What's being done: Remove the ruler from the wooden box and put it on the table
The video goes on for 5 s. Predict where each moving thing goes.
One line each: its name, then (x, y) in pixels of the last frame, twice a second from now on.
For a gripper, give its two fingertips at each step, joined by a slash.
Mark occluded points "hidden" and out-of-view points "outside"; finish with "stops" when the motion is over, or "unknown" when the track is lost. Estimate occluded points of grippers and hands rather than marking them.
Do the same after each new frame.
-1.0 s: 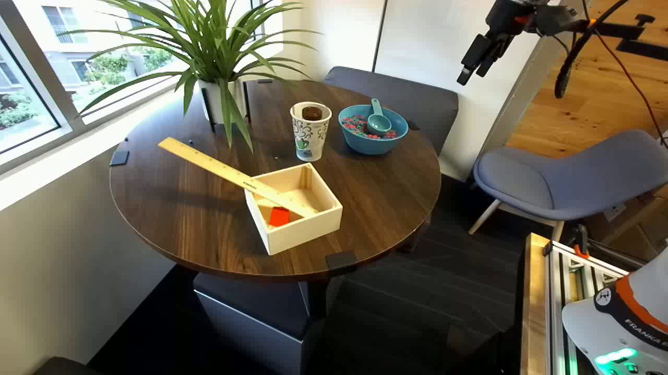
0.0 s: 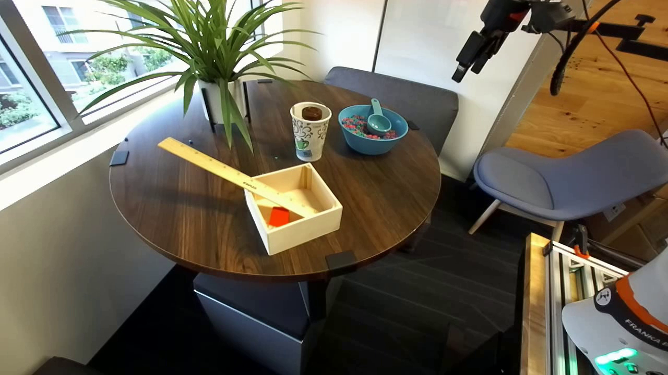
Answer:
gripper: (474, 72)/(457, 81) (420, 55)/(407, 69) (388, 55)/(381, 73) (364, 60)/(359, 79) (308, 110)/(307, 133) (296, 129)/(296, 151) (295, 158)/(290, 188) (298, 166)/(294, 195) (285, 175)/(280, 204) (278, 185)/(274, 212) (281, 193)/(277, 215)

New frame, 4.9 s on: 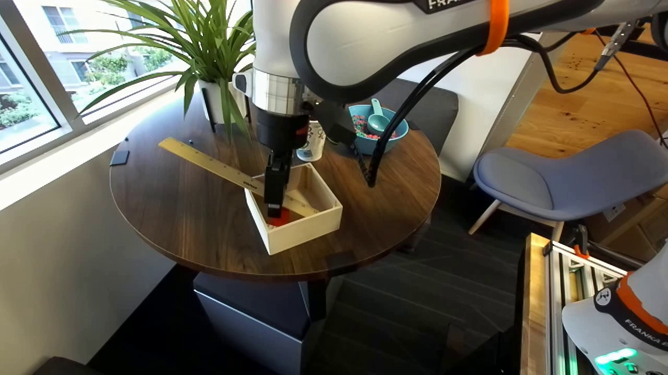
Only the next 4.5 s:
wooden ruler: (240, 178) (235, 171) (229, 164) (267, 159) (311, 153) (340, 150) (366, 147) (378, 146) (363, 152) (353, 160)
gripper: (281, 188)/(275, 215) (280, 199)/(278, 210) (274, 188)/(271, 199) (272, 143)/(269, 154) (347, 166)/(343, 176) (366, 177)/(361, 187) (400, 166)/(397, 175) (410, 151)/(407, 161) (388, 159)/(386, 169) (379, 169)/(377, 179)

